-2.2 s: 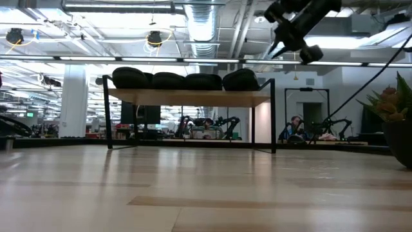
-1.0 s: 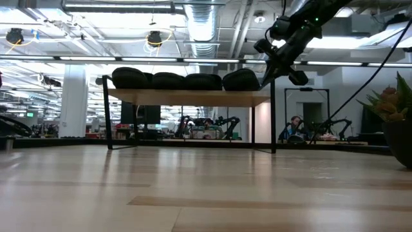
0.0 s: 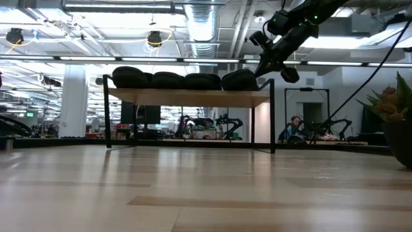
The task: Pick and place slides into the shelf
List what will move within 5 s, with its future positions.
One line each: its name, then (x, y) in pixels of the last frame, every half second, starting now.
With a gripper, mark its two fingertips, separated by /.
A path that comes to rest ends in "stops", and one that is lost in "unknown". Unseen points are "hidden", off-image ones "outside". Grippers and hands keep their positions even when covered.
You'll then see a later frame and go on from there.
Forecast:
wooden shelf with black metal frame: (189, 106) (188, 106) (188, 106) (181, 106) (173, 106) stops
black slide sandal: (132, 78) (131, 78) (131, 78) (122, 78) (113, 77) stops
black slide sandal: (169, 81) (168, 81) (168, 81) (158, 80) (148, 80) stops
black slide sandal: (203, 82) (202, 82) (202, 82) (194, 81) (185, 80) stops
black slide sandal: (239, 81) (239, 81) (239, 81) (234, 79) (228, 79) stops
robot's right gripper: (252, 78)/(252, 78) (259, 85)/(259, 85) (262, 87)/(262, 87) (243, 81)/(243, 81) (240, 87)/(240, 87) (245, 89)/(245, 89) (244, 55)/(244, 55) (197, 45)/(197, 45) (160, 32)/(160, 32) (166, 56)/(166, 56) (185, 71)/(185, 71)

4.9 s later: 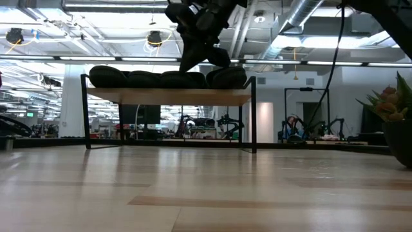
black slide sandal: (145, 79) (145, 79) (145, 79) (145, 79) (145, 79) (145, 79) (145, 79) (145, 79) (154, 80) stops
black slide sandal: (182, 80) (182, 80) (182, 80) (182, 80) (182, 80) (182, 80) (182, 80) (182, 80) (191, 81) stops
robot's right gripper: (182, 70)/(182, 70) (194, 75)/(194, 75) (190, 52)/(190, 52) (193, 54)/(193, 54) (194, 66)/(194, 66) (203, 75)/(203, 75) (198, 72)/(198, 72) (201, 74)/(201, 74) (210, 78)/(210, 78) (208, 59)/(208, 59) (244, 59)/(244, 59)

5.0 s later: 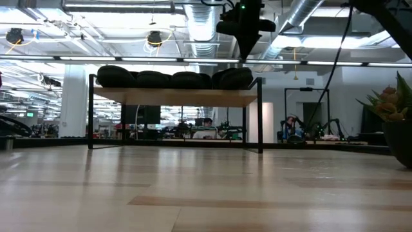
wooden shelf with black metal frame: (176, 106) (176, 106) (176, 106) (176, 106) (176, 106) (176, 106) (175, 106) (174, 106) (173, 106) (167, 106) (162, 106)
black slide sandal: (117, 77) (117, 77) (117, 77) (117, 77) (117, 77) (117, 77) (116, 77) (116, 77) (114, 77) (107, 77) (102, 77)
black slide sandal: (154, 80) (154, 80) (154, 80) (154, 80) (154, 80) (154, 80) (153, 80) (152, 80) (151, 80) (144, 80) (139, 80)
black slide sandal: (191, 81) (191, 81) (191, 81) (191, 81) (191, 81) (190, 81) (190, 81) (188, 81) (187, 81) (180, 81) (175, 81)
black slide sandal: (232, 79) (232, 79) (232, 79) (232, 79) (232, 79) (232, 79) (231, 79) (229, 79) (227, 79) (221, 79) (215, 79)
robot's right gripper: (244, 59)/(244, 59) (245, 64)/(245, 64) (257, 58)/(257, 58) (253, 63)/(253, 63) (250, 77)/(250, 77) (251, 81)/(251, 81) (249, 79)/(249, 79) (243, 75)/(243, 75) (251, 80)/(251, 80) (241, 91)/(241, 91) (232, 79)/(232, 79)

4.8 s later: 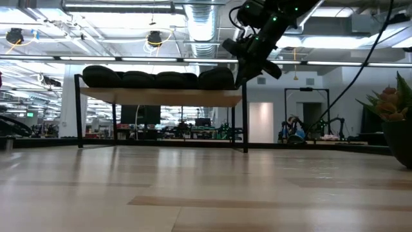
wooden shelf with black metal frame: (163, 106) (160, 106) (158, 106) (156, 106) stops
black slide sandal: (103, 77) (100, 77) (97, 77) (95, 77) (93, 77) stops
black slide sandal: (140, 80) (137, 80) (135, 80) (133, 80) stops
black slide sandal: (216, 79) (214, 79) (211, 79) (209, 79) stops
robot's left gripper: outside outside outside outside outside outside outside outside outside (100, 29)/(99, 27) (94, 63)/(93, 61)
robot's right gripper: (235, 86)/(235, 86) (230, 85)/(230, 85) (232, 82)/(232, 82) (223, 73)/(223, 73) (227, 84)/(227, 84) (227, 28)/(227, 28) (263, 17)/(263, 17) (305, 19)/(305, 19) (317, 48)/(317, 48) (317, 63)/(317, 63) (317, 63)/(317, 63)

